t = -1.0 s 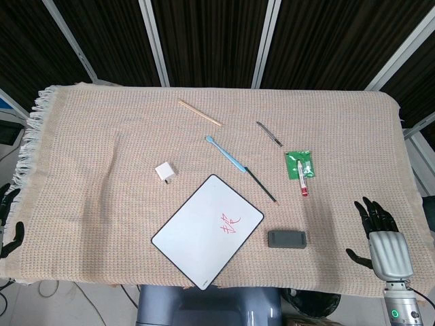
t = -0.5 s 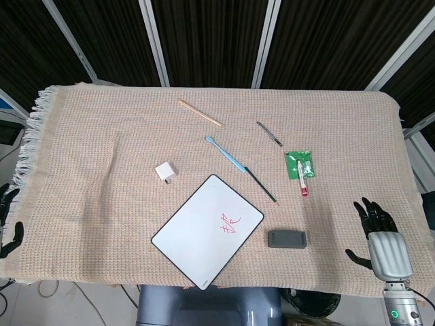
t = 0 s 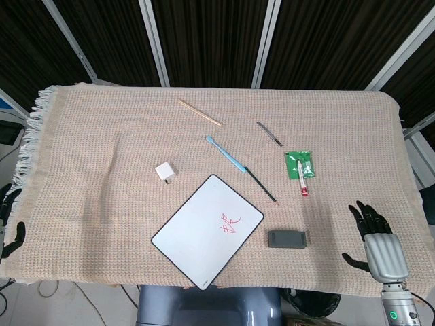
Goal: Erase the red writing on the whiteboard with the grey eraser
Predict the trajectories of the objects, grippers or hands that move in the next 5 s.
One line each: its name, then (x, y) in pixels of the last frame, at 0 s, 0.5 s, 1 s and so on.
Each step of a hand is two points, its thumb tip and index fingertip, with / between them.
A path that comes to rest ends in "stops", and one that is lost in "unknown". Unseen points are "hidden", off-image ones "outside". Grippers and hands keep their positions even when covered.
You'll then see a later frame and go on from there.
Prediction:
grey eraser: (287, 239) (287, 239) (287, 239) (287, 239) (287, 240) (276, 234) (241, 215) (215, 215) (220, 224) (230, 234) (231, 217)
right hand: (343, 255)/(349, 206) (323, 266)/(318, 217) (300, 258)/(290, 214) (285, 254)/(276, 222) (281, 250)/(276, 228) (271, 244)/(266, 222) (237, 225)/(230, 204) (211, 223)/(204, 204) (216, 233)/(208, 214) (227, 243)/(218, 225) (227, 225)/(220, 206)

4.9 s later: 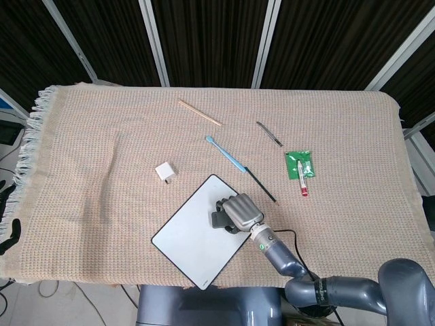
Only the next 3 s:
grey eraser: (230, 219) (239, 209) (250, 221) (274, 218) (293, 213) (298, 214) (298, 214)
right hand: (226, 228)/(218, 209) (233, 217)/(227, 198) (245, 230)/(238, 210) (269, 227)/(263, 207) (288, 224)/(280, 196) (300, 226)/(291, 186) (311, 226)/(303, 178)

